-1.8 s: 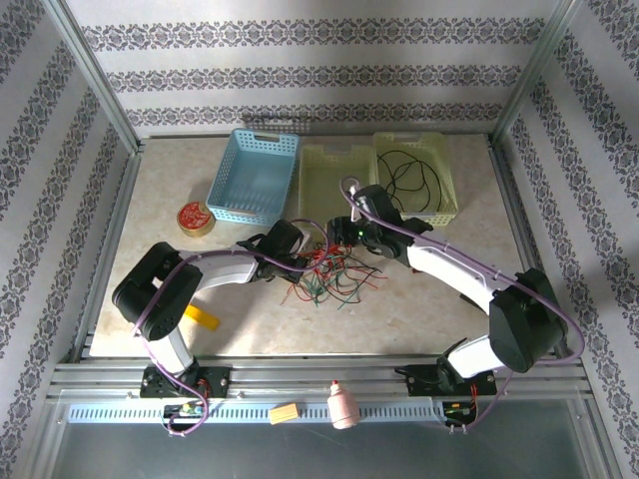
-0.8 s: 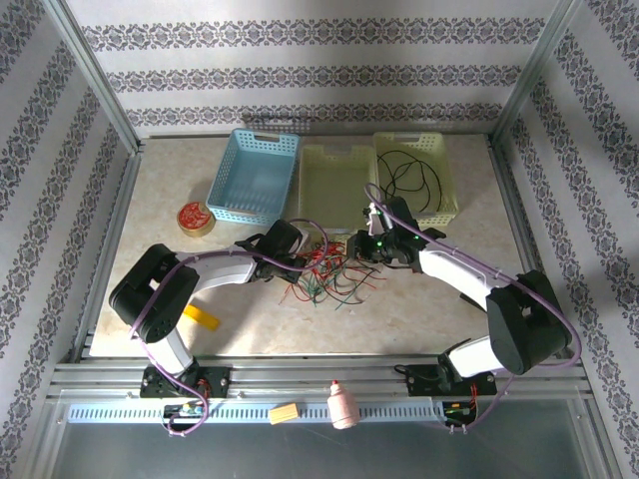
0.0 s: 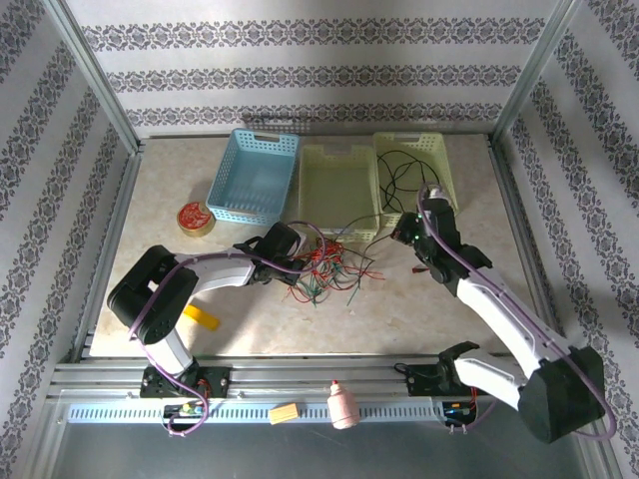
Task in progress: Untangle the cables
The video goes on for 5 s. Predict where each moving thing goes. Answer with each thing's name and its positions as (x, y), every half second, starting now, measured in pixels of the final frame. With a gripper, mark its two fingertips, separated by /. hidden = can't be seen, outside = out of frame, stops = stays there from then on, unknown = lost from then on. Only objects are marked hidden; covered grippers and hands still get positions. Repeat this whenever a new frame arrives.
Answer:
black cable: (371, 229) (444, 202) (441, 183) (423, 180) (409, 182) stops
robot's left gripper: (294, 269)/(295, 269) (293, 269)/(293, 269) (293, 269)/(294, 269) (293, 269)/(293, 269) (293, 269)/(293, 269) (294, 268)/(294, 268) (294, 267)/(295, 267) (292, 267)/(295, 269) (274, 259)/(293, 268) (304, 259)/(321, 271) (320, 267)/(320, 267)
robot's right gripper: (403, 220)/(403, 220) (468, 213)/(468, 213) (457, 154)/(457, 154) (433, 137)/(433, 137) (410, 156)/(428, 165) (320, 227)/(332, 227) (313, 248)/(322, 249) (319, 251)/(319, 251) (332, 242)/(333, 242) stops

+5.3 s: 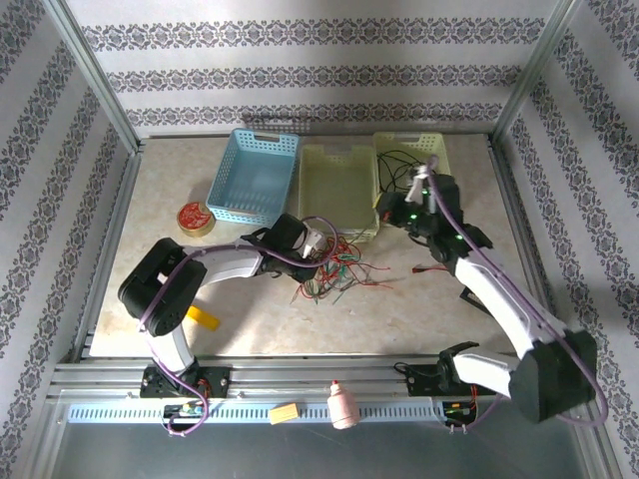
black cable: (342, 255) (373, 211) (399, 164) (468, 90) (421, 98) (382, 137) (418, 125) (425, 165) (421, 182) (417, 185) (415, 186)
red cable: (326, 262) (318, 263) (316, 264) stops
red cable: (333, 268) (326, 267) (323, 267) (320, 268) stops
red cable: (324, 271) (318, 274) (315, 275) (311, 275) stops
green cables: (330, 275) (321, 281) (318, 280) (314, 281) stops
robot's left gripper: (314, 271)/(314, 271) (304, 276)/(305, 276) (302, 275)/(302, 275) (298, 276)/(298, 276) stops
robot's right gripper: (376, 202)/(376, 202) (444, 157)/(444, 157) (479, 72)/(479, 72) (502, 2)/(502, 3) (429, 29)/(429, 29) (403, 64)/(403, 65) outside (426, 91)/(426, 91) (431, 133)/(431, 133) (427, 157)/(427, 157) (413, 159)/(430, 171)

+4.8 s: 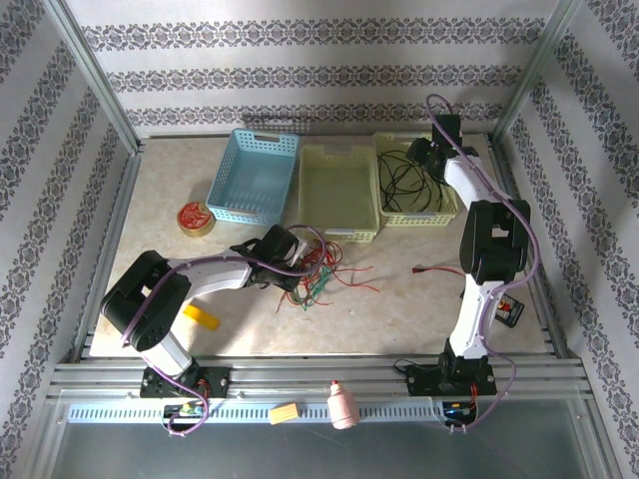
red cable: (334, 275) (336, 275) (336, 274) (336, 274) (336, 275) (341, 269) (353, 251) (344, 252) (329, 258) (322, 255) (339, 202)
red cable: (312, 264) (313, 264) (315, 264) (316, 264) (315, 264) (318, 262) (326, 256) (328, 259) (324, 264) (316, 263) (312, 257)
red cable: (318, 269) (319, 269) (319, 269) (319, 269) (319, 269) (322, 266) (331, 259) (334, 258) (332, 261) (328, 259) (321, 257)
red cable: (309, 276) (310, 276) (310, 276) (310, 276) (310, 276) (314, 274) (324, 267) (331, 265) (334, 266) (331, 268) (323, 267)
green cables: (312, 282) (313, 282) (314, 282) (315, 282) (315, 282) (321, 279) (335, 271) (344, 267) (347, 268) (346, 268) (337, 266)
robot's left gripper: (296, 278)/(296, 278) (297, 278)/(297, 278) (301, 278)/(301, 278) (301, 278)/(301, 278) (301, 278)/(301, 279) (300, 277)/(300, 277) (286, 273)/(286, 273) (281, 271)/(293, 276) (284, 257)/(305, 269) (313, 247)/(327, 256) (306, 257)/(317, 262)
robot's right gripper: (415, 154)/(432, 165) (396, 174)/(412, 181) (341, 284)/(350, 284) (340, 287)/(350, 285) (337, 283)/(347, 280) (340, 279)/(340, 279) (400, 222)/(400, 222) (399, 215)/(399, 215) (318, 236)/(318, 236) (314, 222)/(314, 222) (347, 183)/(347, 183)

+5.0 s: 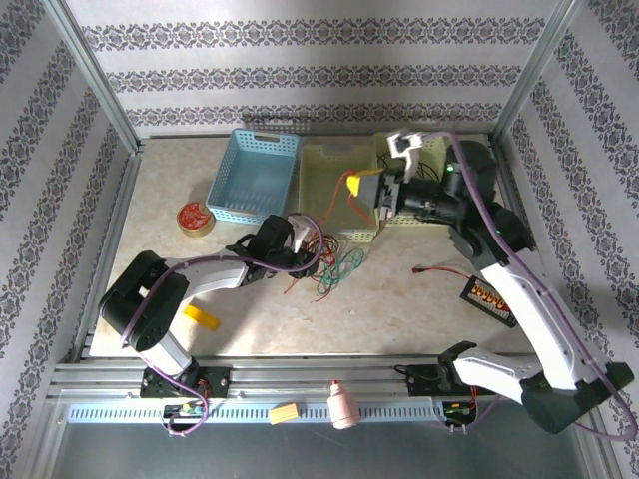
red cable: (339, 203) (347, 163) (364, 119) (371, 121) (351, 184) (345, 206) (339, 203) stops
red cable: (312, 257) (308, 258) (305, 259) (301, 259) (296, 259) (295, 259) (295, 259) (295, 259) (295, 259) (295, 260) (306, 260)
robot's left gripper: (306, 257)/(317, 262) (294, 262)/(310, 269) (284, 264)/(306, 272) (285, 239)/(310, 247) (239, 222)/(271, 217) (240, 231)/(271, 226) (248, 240)/(278, 236) (240, 242)/(268, 234) (243, 247)/(271, 240) (244, 247)/(273, 242) (272, 255)/(297, 257)
robot's right gripper: (348, 182)/(348, 181) (378, 122)/(378, 122) (394, 63)/(394, 63) (372, 80)/(372, 80) (355, 153)/(355, 153) (323, 178)/(336, 181) (312, 198)/(321, 196) (294, 250)/(299, 248) (293, 245)/(300, 243) (294, 245)/(297, 244) (303, 236)/(303, 236)

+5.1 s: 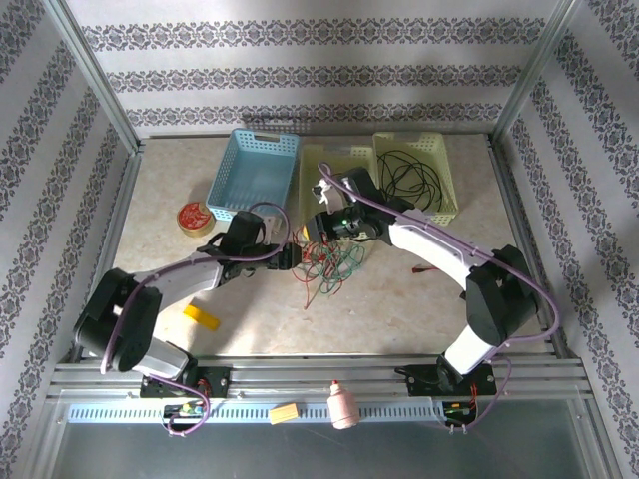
red cable: (309, 260) (308, 254) (345, 189) (379, 163) (353, 180) (339, 202) stops
red cable: (318, 256) (316, 256) (309, 263) (308, 264) (308, 264) (308, 264) (307, 265) (306, 265) (305, 265) (305, 265) (304, 259)
red cable: (326, 264) (323, 262) (301, 269) stops
green cables: (336, 263) (334, 264) (326, 267) stops
robot's left gripper: (276, 253)/(299, 255) (290, 243)/(307, 244) (280, 252)/(301, 254) (277, 254)/(299, 256) (276, 252)/(299, 254) (266, 246)/(292, 246) (229, 244)/(258, 236) (221, 254)/(250, 244) (222, 255)/(251, 246) stops
robot's right gripper: (305, 234)/(305, 234) (318, 217)/(318, 217) (392, 149)/(392, 149) (398, 107)/(398, 107) (358, 140)/(358, 140) (335, 185)/(352, 190) (289, 230)/(299, 227) (286, 247)/(298, 244) (283, 245)/(295, 242) (279, 247)/(291, 243) (282, 245)/(282, 245)

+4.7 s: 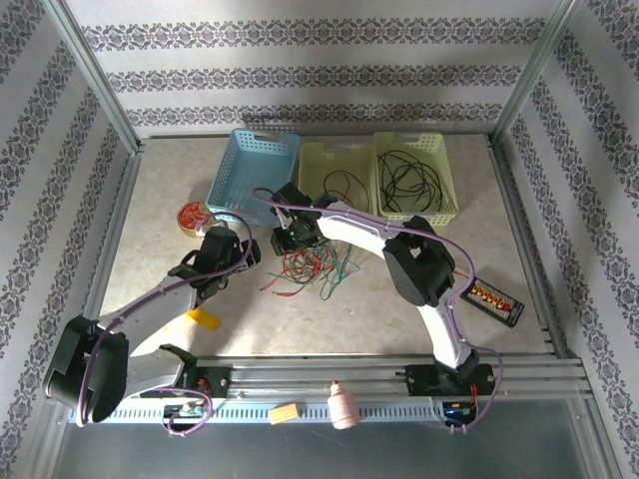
red cable: (305, 264) (304, 255) (303, 245) (305, 230) (322, 189) (356, 162) (351, 176) (328, 193) (321, 196) stops
red cable: (299, 270) (298, 268) (297, 265) (297, 262) (299, 261) (299, 261) (299, 261) (299, 260) (299, 260) (301, 258) (310, 248)
robot's left gripper: (222, 258)/(251, 248) (230, 255)/(259, 248) (261, 242)/(285, 240) (280, 250)/(300, 250) (288, 246)/(307, 246) (279, 245)/(303, 244) (245, 231)/(275, 225) (237, 238)/(268, 231) (239, 242)/(270, 237) (247, 247)/(277, 244) (283, 253)/(307, 259)
robot's right gripper: (280, 249)/(291, 246) (285, 244)/(285, 244) (288, 214)/(289, 214) (293, 199)/(293, 199) (309, 174)/(310, 174) (360, 119)/(360, 119) (338, 153)/(338, 153) (321, 172)/(334, 174) (303, 239)/(314, 236) (312, 247)/(313, 246) (316, 216)/(316, 216)

